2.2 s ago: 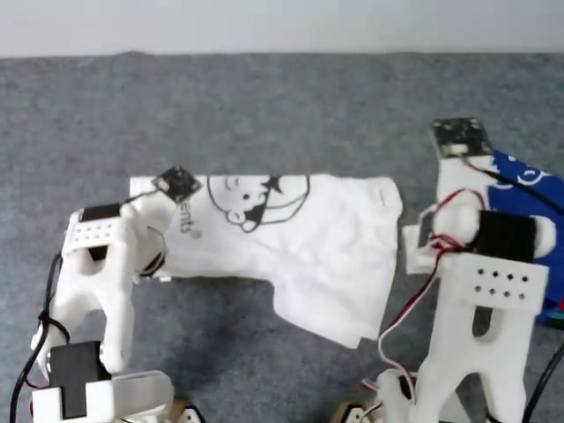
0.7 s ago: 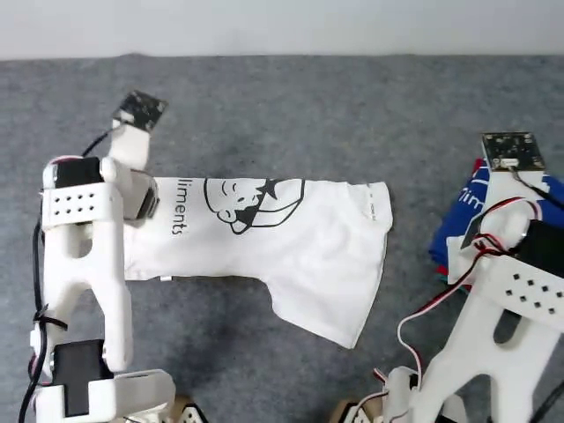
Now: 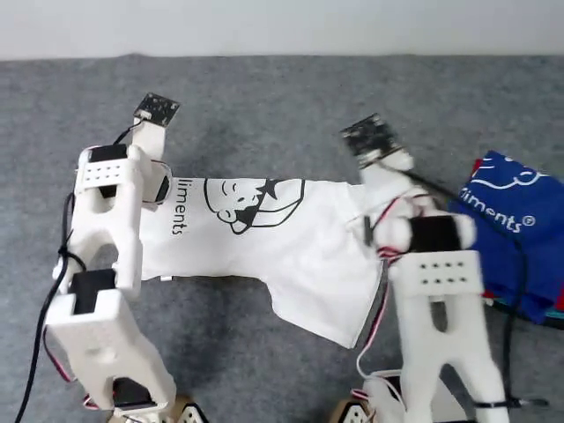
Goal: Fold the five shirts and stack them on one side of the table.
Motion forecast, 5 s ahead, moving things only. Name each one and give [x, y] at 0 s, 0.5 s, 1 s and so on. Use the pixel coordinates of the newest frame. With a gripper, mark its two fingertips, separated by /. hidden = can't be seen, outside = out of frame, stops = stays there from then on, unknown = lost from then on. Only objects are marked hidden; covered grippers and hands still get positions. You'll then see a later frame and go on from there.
left gripper: [152, 208]/[141, 204] [151, 207]/[140, 204] [140, 179]/[130, 175] [176, 166]/[165, 162] [249, 234]/[244, 222] [317, 312]/[317, 290] [331, 345]/[328, 319] [331, 342]/[327, 319] [331, 336]/[327, 320] [333, 325]/[331, 317] [331, 296]/[329, 290]
right gripper: [388, 259]/[398, 255] [363, 264]/[373, 258] [365, 268]/[375, 262] [412, 286]/[423, 283] [449, 310]/[461, 310] [475, 330]/[487, 333] [475, 334]/[487, 337] stops

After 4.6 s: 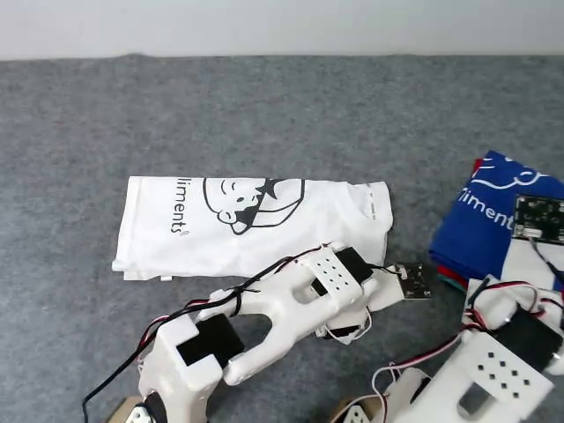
white printed T-shirt: [267, 241] [259, 233] [255, 228] stops
left gripper: [334, 323]/[332, 316] [330, 290]/[329, 284] [317, 246]/[314, 241] [304, 219]/[300, 213] [302, 217]/[295, 207] [306, 239]/[299, 225] [293, 267]/[290, 257] [283, 247]/[280, 238] [308, 244]/[304, 235] [319, 236]/[315, 227] [321, 230]/[317, 221]

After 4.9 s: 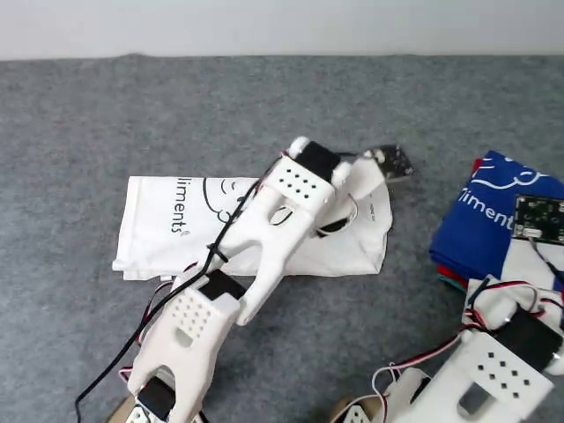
left gripper: [325, 228]/[321, 219] [306, 235]/[300, 228] [287, 242]/[280, 237] [268, 249]/[260, 246] [263, 257]/[255, 255] [263, 257]/[255, 255] [264, 252]/[256, 249] [258, 223]/[249, 220] [209, 193]/[196, 191] [190, 209]/[173, 206] [172, 226]/[149, 220]
right gripper: [472, 337]/[485, 339] [437, 315]/[451, 316] [401, 294]/[418, 293] [365, 272]/[385, 270] [360, 289]/[383, 286] [367, 255]/[388, 255] [386, 242]/[398, 244] [388, 244]/[402, 245] [383, 253]/[404, 252] [403, 264]/[424, 265] [424, 274]/[443, 277]

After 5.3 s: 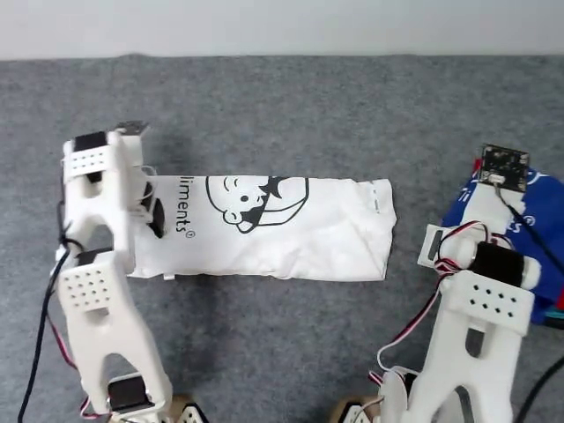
white printed T-shirt: [259, 227] [230, 225] [201, 222] [242, 222] [257, 225] [266, 226] stops
left gripper: [160, 236]/[135, 228] [141, 220]/[125, 216] [123, 204]/[115, 204] [207, 199]/[201, 197] [266, 206]/[260, 203] [308, 208]/[303, 204] [316, 205]/[299, 195] [254, 206]/[238, 198] [280, 235]/[266, 226] [307, 264]/[294, 253] [261, 255]/[247, 247]
right gripper: [436, 280]/[455, 285] [436, 280]/[455, 285] [436, 280]/[455, 285] [434, 285]/[452, 290] [434, 285]/[452, 290] [434, 285]/[452, 290] [434, 285]/[452, 290] [433, 288]/[450, 293] stops

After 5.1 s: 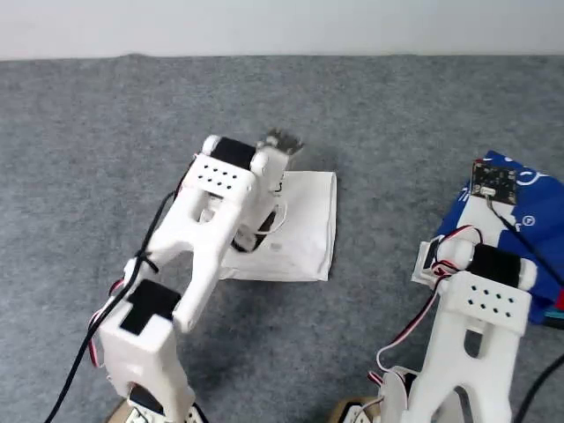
white printed T-shirt: [268, 226] [266, 227] [266, 227] [261, 231] [261, 231] [261, 231] [261, 229] [264, 226] [264, 226] [264, 226] [281, 212]
left gripper: [248, 251]/[234, 244] [226, 256]/[216, 251] [204, 262]/[194, 257] [200, 266]/[190, 260] [154, 268]/[143, 265] [86, 293]/[75, 293] [62, 317]/[50, 319] stops
right gripper: [432, 291]/[449, 296] [432, 291]/[449, 296] [432, 291]/[449, 296] [429, 291]/[446, 296] [382, 270]/[400, 270] [316, 234]/[334, 228] [291, 194]/[307, 189] [286, 181]/[303, 177] [282, 198]/[298, 195] [277, 214]/[293, 212] [298, 195]/[311, 195]

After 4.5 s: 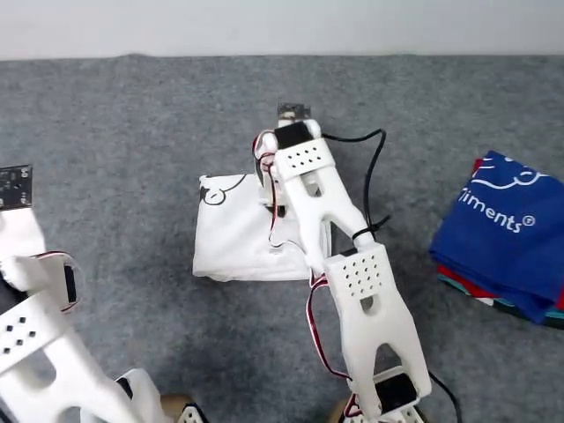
white printed T-shirt: [264, 226] [281, 212] [299, 197] [308, 188] [307, 188] [305, 188] [305, 188] [305, 188] [308, 186] [320, 180] [339, 171]
right gripper: [277, 214]/[293, 212] [298, 195]/[311, 195] [320, 177]/[329, 178] [328, 165]/[337, 167] [315, 163]/[330, 167] [304, 164]/[325, 169] [297, 173]/[322, 179] [298, 188]/[319, 193] [310, 201]/[321, 203] [329, 192]/[336, 195] [349, 175]/[356, 176]

